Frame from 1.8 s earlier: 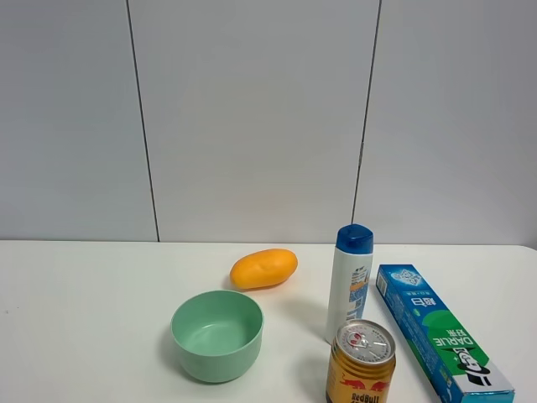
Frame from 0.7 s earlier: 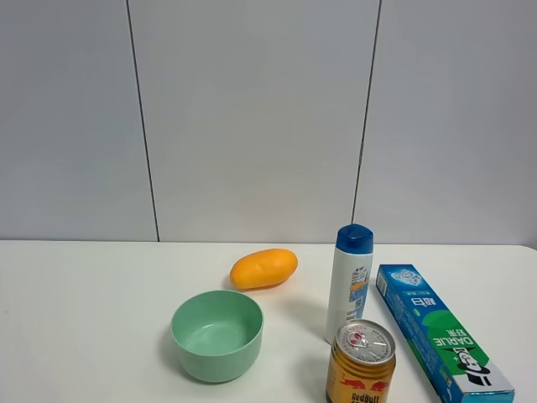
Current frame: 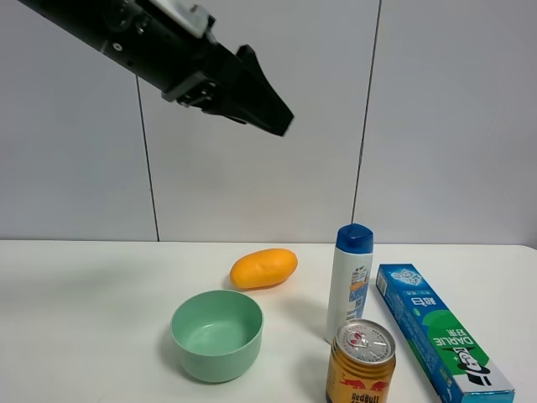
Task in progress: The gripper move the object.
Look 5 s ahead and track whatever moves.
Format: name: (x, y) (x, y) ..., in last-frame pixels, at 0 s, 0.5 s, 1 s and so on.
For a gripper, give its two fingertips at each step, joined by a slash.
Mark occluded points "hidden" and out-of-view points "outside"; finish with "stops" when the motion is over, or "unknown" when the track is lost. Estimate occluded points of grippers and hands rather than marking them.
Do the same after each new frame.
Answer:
black robot gripper: (288, 128)/(285, 123) (294, 180)/(289, 175) (310, 201)/(296, 192) (325, 221)/(305, 208) (339, 238)/(316, 223) (353, 256)/(327, 238) (367, 267)/(338, 248) (380, 270)/(349, 250) (393, 272)/(359, 252) (393, 287)/(358, 266) (386, 297)/(363, 280)

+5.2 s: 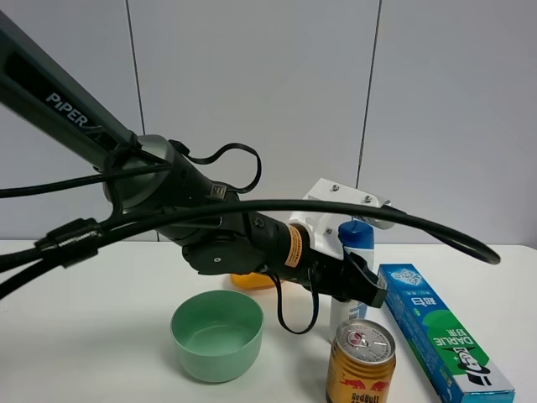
white shampoo bottle with blue cap: (352, 283) (358, 204) (276, 139) (230, 222) (235, 264) (231, 277) (225, 285) (220, 293) stops
black robot gripper: (383, 299)/(368, 285) (392, 210)/(375, 202) (316, 130)/(302, 127) (255, 226)/(243, 218) (259, 271)/(243, 261) (248, 294)/(246, 277) (236, 313)/(250, 288) (222, 330)/(252, 297) (184, 279)/(197, 255) (146, 228)/(142, 212) (117, 190)/(101, 180)

